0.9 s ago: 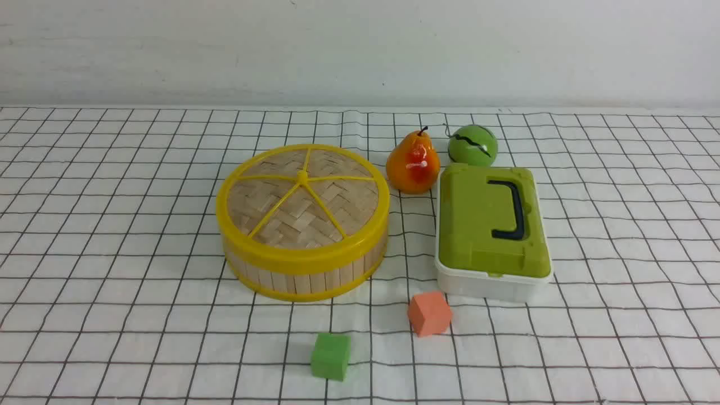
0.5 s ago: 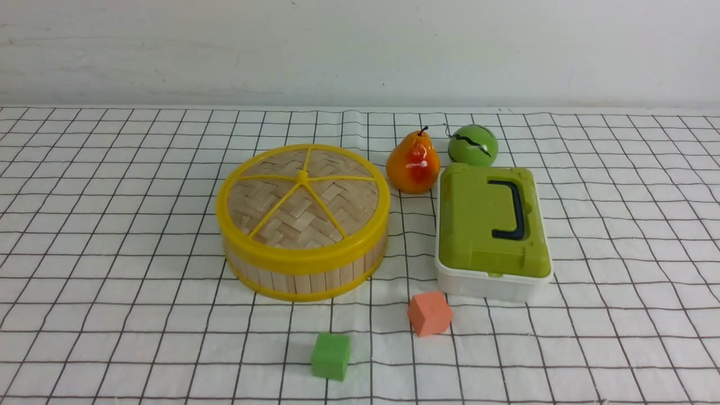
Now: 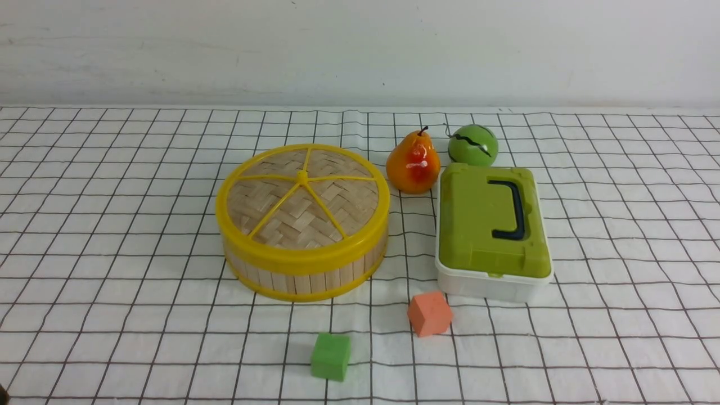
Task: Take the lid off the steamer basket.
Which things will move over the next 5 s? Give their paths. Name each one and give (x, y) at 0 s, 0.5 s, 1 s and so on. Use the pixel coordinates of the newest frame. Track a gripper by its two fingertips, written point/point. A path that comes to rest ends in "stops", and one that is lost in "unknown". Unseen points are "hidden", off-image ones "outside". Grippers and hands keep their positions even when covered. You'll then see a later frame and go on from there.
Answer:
yellow-rimmed woven steamer lid: (303, 207) (303, 207) (303, 207) (303, 207) (303, 207) (303, 207) (303, 207) (303, 207) (266, 107) (136, 108) (110, 207)
robot's left gripper: outside outside outside (176, 238)/(176, 238) (253, 164)/(253, 164) (298, 151)/(315, 153) (291, 169)/(321, 173) (299, 176)/(308, 177) (262, 71)/(273, 73) (102, 71)/(116, 71) (86, 188)/(98, 187)

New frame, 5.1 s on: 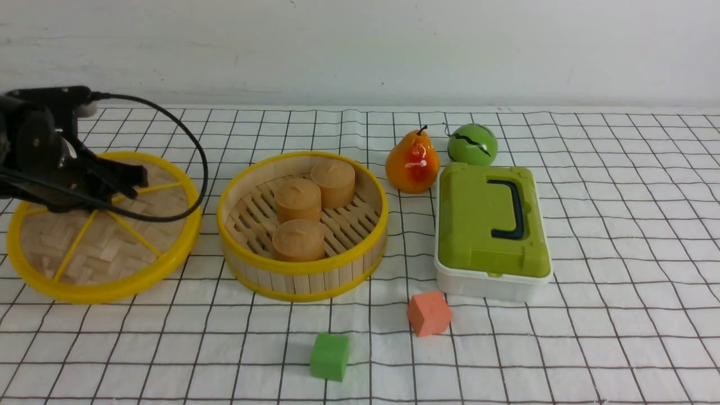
yellow-rimmed woven steamer lid: (105, 227) (125, 252) stops
robot's left gripper: (96, 199)/(107, 199) (103, 221)/(127, 218) outside outside outside outside outside stops

